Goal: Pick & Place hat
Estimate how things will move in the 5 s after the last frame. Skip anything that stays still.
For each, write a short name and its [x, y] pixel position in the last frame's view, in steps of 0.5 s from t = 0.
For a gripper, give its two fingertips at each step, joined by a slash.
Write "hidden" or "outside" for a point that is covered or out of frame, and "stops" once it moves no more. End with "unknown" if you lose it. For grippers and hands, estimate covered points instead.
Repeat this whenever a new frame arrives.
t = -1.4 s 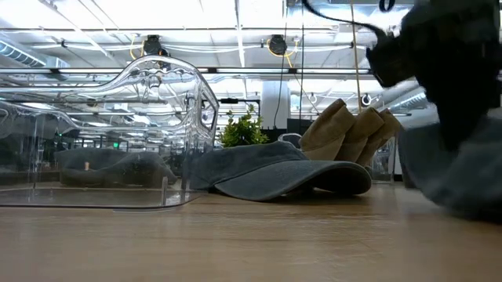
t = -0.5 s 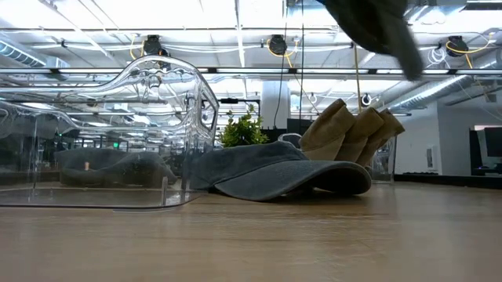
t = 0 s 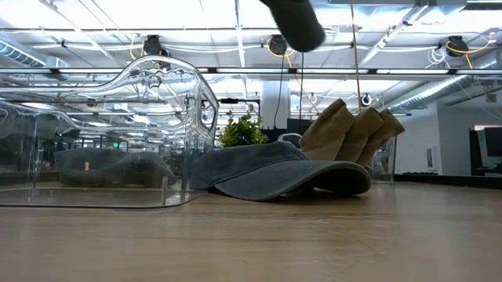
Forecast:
dark gray baseball cap: [293, 12] [280, 9] [268, 6] [254, 3] [236, 4] [219, 6] [188, 7] [142, 10] [122, 14] [64, 43] [44, 56]

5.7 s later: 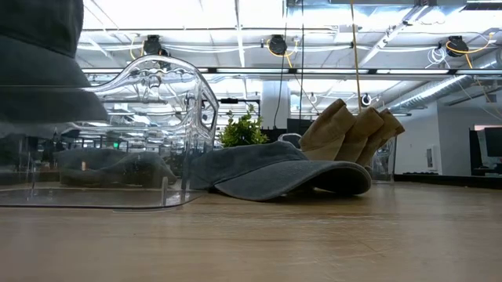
dark gray baseball cap: [36, 53] [26, 85] [29, 94] [34, 98] stops
right gripper: outside outside outside outside outside outside [325, 16]/[343, 14] [333, 70]/[357, 81] [331, 136]/[354, 170] [317, 146]/[327, 177] [310, 140]/[314, 153]

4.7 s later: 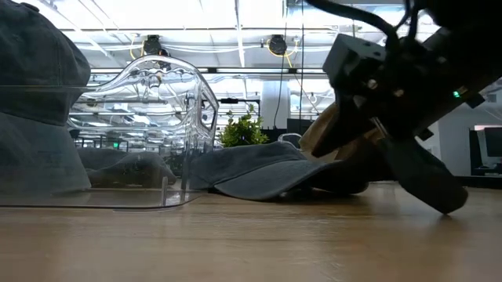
dark gray baseball cap: [274, 171] [268, 159] [273, 103] [268, 39] [253, 27] [230, 12] [219, 4] [229, 3] [239, 2] [220, 4] [230, 1]
right gripper: [314, 154]/[319, 177] [307, 131]/[311, 136] [311, 49]/[315, 53] outside outside outside outside outside outside outside outside

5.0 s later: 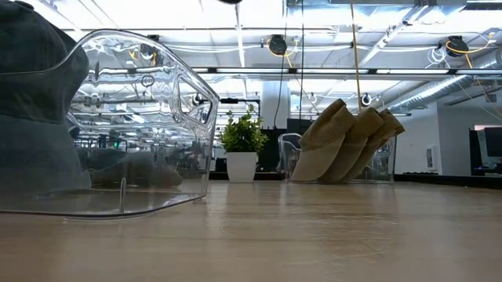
dark gray baseball cap: [230, 1] [204, 2] [175, 7] [147, 11] [109, 28] [66, 60] [61, 79] [56, 99] stops

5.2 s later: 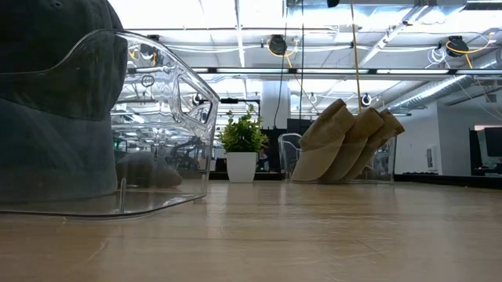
dark gray baseball cap: [116, 168] [116, 168] [116, 168] [116, 168] [116, 168] [116, 168] [117, 168] [117, 168] [119, 167] [121, 166] [129, 159]
left gripper: outside [144, 30]/[157, 26] [153, 75]/[168, 72] [151, 113]/[167, 115] [142, 135]/[165, 135] [140, 154]/[162, 153] [142, 161]/[161, 159] [147, 160]/[162, 157] [144, 157]/[155, 154] [134, 151]/[144, 150] [131, 136]/[139, 136]

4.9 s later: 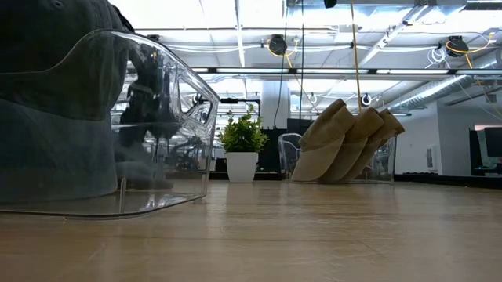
dark gray baseball cap: [122, 164] [156, 136] [191, 86] [232, 28] hidden hidden hidden hidden hidden hidden hidden
left gripper: [127, 147]/[135, 146] [148, 92]/[155, 92] [161, 55]/[169, 54] outside outside outside outside outside outside outside outside

